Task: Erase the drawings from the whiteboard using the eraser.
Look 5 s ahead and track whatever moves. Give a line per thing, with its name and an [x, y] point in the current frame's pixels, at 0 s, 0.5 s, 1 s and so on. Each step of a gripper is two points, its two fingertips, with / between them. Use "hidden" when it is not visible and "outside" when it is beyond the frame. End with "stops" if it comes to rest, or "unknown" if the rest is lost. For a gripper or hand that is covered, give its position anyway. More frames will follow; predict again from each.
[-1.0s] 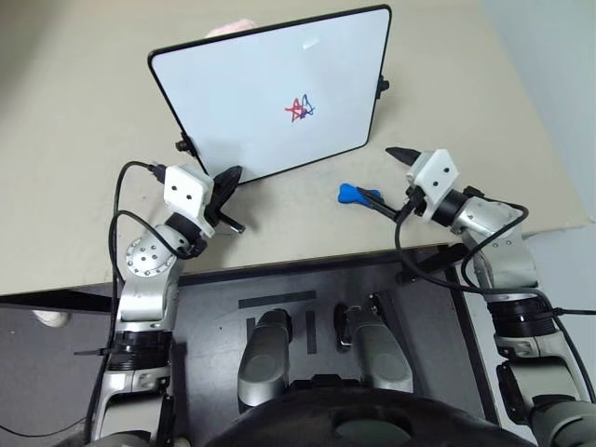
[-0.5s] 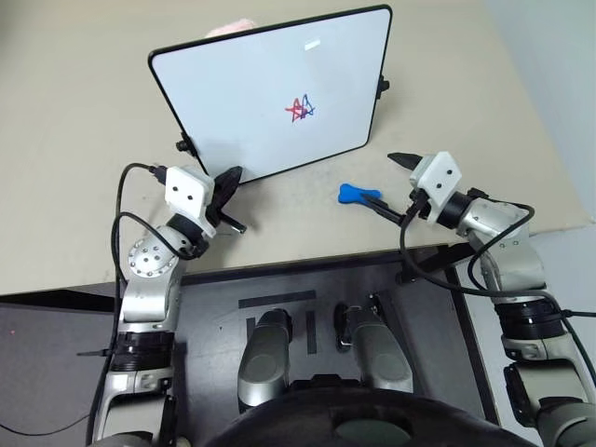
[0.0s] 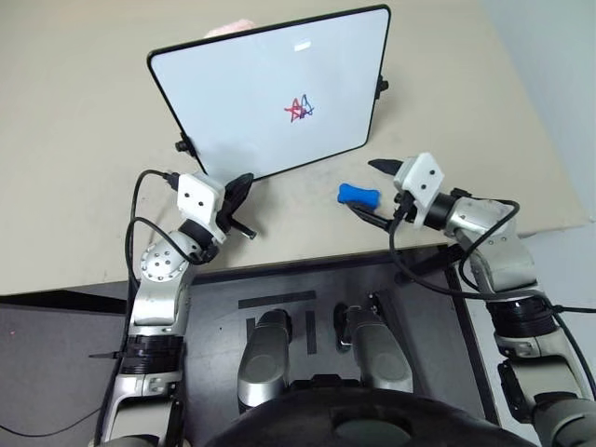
blue bone-shaped eraser: [359, 196] [359, 196] [361, 191] [348, 129] [306, 105] [307, 115] [304, 123] [297, 120] [282, 100] [290, 133] [279, 99]
left gripper: [250, 173]/[253, 176] [255, 176]/[258, 179] [256, 173]/[259, 176] [259, 171]/[262, 174] [261, 170]/[264, 172] [259, 170]/[262, 173] [259, 169]/[262, 171] stops
right gripper: [368, 162]/[346, 204] [364, 173]/[343, 210] [360, 183]/[355, 198] [351, 125]/[344, 134] [308, 100]/[303, 110] [309, 108]/[304, 119] [306, 117]/[302, 128] [299, 112]/[296, 124] [284, 92]/[281, 106] [291, 126]/[288, 137] [281, 91]/[278, 104]

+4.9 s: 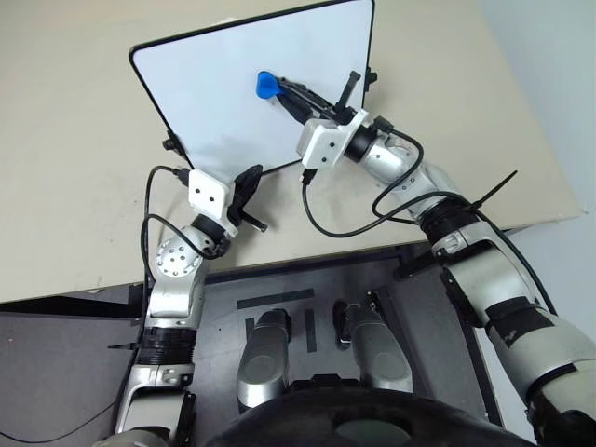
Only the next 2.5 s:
blue bone-shaped eraser: [277, 89] [290, 140] [277, 109] [304, 138] [337, 181] [340, 184]
left gripper: [260, 165]/[263, 168] [261, 164]/[264, 167] [261, 163]/[264, 166] [259, 167]/[262, 170] [253, 172]/[256, 174] [250, 172]/[253, 175]
right gripper: [279, 80]/[276, 94] [290, 132]/[287, 144] [278, 101]/[276, 114] [306, 131]/[302, 142] [336, 174]/[329, 194] [343, 177]/[333, 205]

